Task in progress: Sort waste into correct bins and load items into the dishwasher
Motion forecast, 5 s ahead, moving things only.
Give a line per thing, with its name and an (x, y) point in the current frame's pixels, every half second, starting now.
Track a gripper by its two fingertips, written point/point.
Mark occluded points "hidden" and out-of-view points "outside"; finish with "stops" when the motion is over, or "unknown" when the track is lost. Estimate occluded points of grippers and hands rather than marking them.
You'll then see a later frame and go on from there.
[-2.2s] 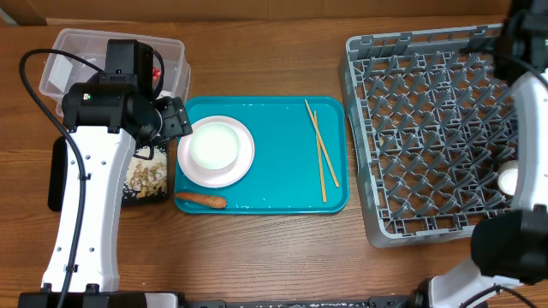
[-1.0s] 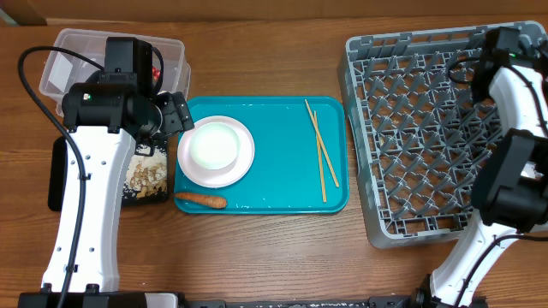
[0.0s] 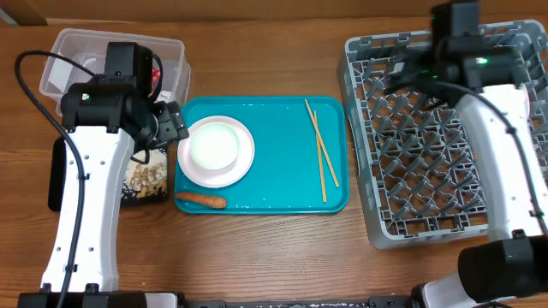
white bowl: (214, 145) (214, 145) (214, 145) (231, 144) (394, 95) (521, 59) (504, 71) (487, 82) (474, 86) (450, 85) hidden
robot's left gripper: (132, 147)/(175, 131) (80, 182)/(118, 146) stops
robot's right gripper: (392, 74)/(438, 82) (241, 127)/(277, 117) (231, 149)/(250, 145) (256, 143)/(257, 143) (446, 48)/(447, 48) (523, 80)/(523, 80) (499, 92)/(499, 92) (496, 94)/(496, 94) (481, 94)/(483, 95) (441, 100)/(469, 106) (375, 91)/(419, 97)

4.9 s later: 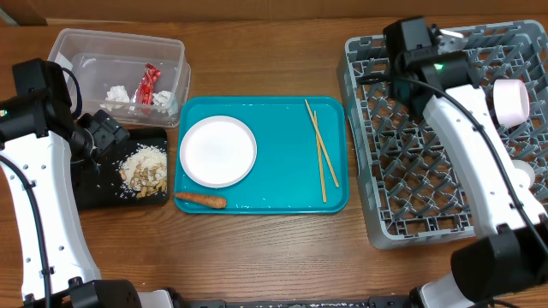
wooden chopstick: (319, 157) (319, 157) (320, 158) (320, 159) (320, 160) (319, 159) (315, 159) (317, 156) (318, 153) (356, 142) (380, 146)
wooden chopstick: (321, 143) (321, 143) (321, 145) (322, 149) (322, 151) (324, 149) (331, 151) stops
robot's right gripper: (405, 85)/(449, 95) (307, 128)/(343, 123) (308, 155)/(333, 151) (322, 161)/(325, 161) (323, 162)/(326, 162) (320, 157)/(324, 157) (313, 156)/(326, 154) (311, 161)/(324, 160) (319, 164)/(320, 164) (364, 117)/(364, 117) (385, 148)/(385, 148)

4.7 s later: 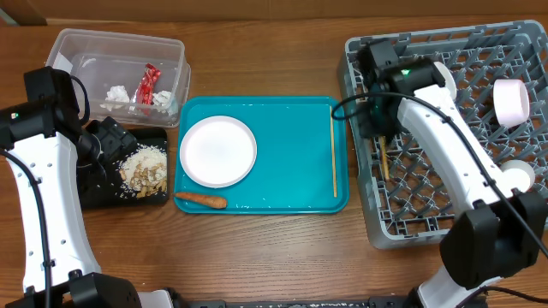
wooden chopstick: (381, 134) (380, 154) hidden hidden hidden hidden hidden hidden hidden hidden hidden
wooden chopstick: (333, 151) (333, 151) (333, 151) (333, 151) (333, 151) (328, 151) (324, 151) (320, 152) (330, 149) (369, 122) (376, 141)
robot's right gripper: (384, 131)/(384, 131) (380, 149)/(381, 149) (372, 151)/(387, 149) (332, 122)/(353, 118) (311, 146)/(331, 144) (316, 153)/(337, 151) (319, 163)/(338, 161) (318, 166)/(323, 166) (323, 170)/(323, 170) (386, 131)/(386, 131) (387, 158)/(389, 158)

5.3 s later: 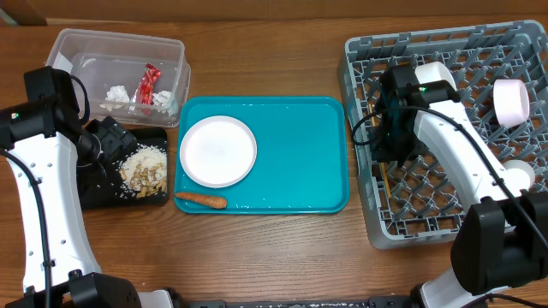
pale pink plate: (218, 151) (218, 151) (218, 151) (231, 153) (244, 155) (257, 156) (270, 156) (277, 154) (307, 135) (353, 105) (399, 75)
robot's left gripper: (92, 185)/(127, 148) (110, 169)/(148, 136) (128, 167)/(169, 141) (124, 167)/(165, 141) stops
robot's right gripper: (381, 157)/(394, 156) (376, 128)/(402, 127) (300, 114)/(326, 108) (248, 148)/(272, 139) (268, 153)/(281, 149) (299, 149)/(311, 146) (308, 149)/(317, 149) (311, 154)/(312, 154) (381, 87)/(381, 87) (458, 79)/(458, 79) (433, 91)/(433, 91)

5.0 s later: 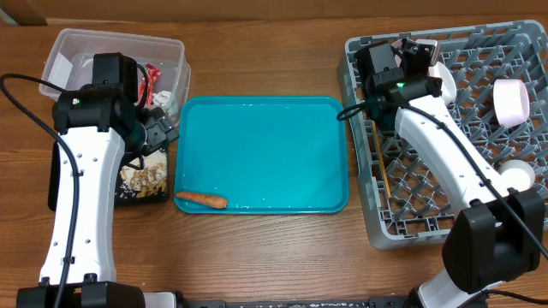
pale pink plate: (399, 75) (394, 74) (374, 74) stops
orange carrot: (201, 200) (201, 200) (201, 200) (201, 200) (201, 200) (201, 200) (201, 200) (201, 200) (207, 190) (208, 185) (188, 175)
robot's left gripper: (123, 165)/(165, 138) (123, 165)/(165, 138) (123, 165)/(165, 138) (125, 166)/(166, 139) (181, 200)/(218, 175) (199, 200)/(230, 171) (201, 211)/(229, 180) (206, 208)/(232, 179) (212, 200)/(226, 184) (211, 194)/(217, 188) (197, 186)/(203, 181)
robot's right gripper: (433, 91)/(433, 91) (406, 95)/(415, 96) (373, 96)/(387, 96) (365, 111)/(398, 111) (371, 135)/(405, 136) (389, 136)/(425, 141) stops

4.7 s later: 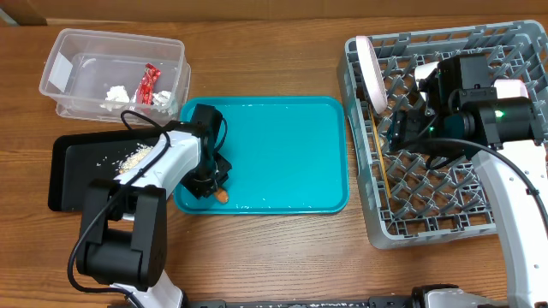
orange carrot: (208, 185) (175, 168) (140, 173) (105, 179) (89, 190) (86, 196) stops
robot's left gripper: (210, 192)/(216, 186) (175, 172)/(180, 166) (97, 181)/(101, 174) (95, 189)/(99, 182) (93, 196)/(108, 174) (135, 124)/(174, 105) (176, 181)/(222, 176) (171, 182)/(214, 178) (148, 201)/(198, 196) stops
robot's right gripper: (389, 136)/(425, 141) (392, 138)/(428, 143) (392, 138)/(429, 143) (393, 139)/(429, 144) (393, 139)/(429, 144) (366, 97)/(407, 102) (371, 143)/(414, 151) (380, 150)/(425, 155) (403, 183)/(452, 185) (403, 187)/(452, 189) (408, 190)/(458, 193)

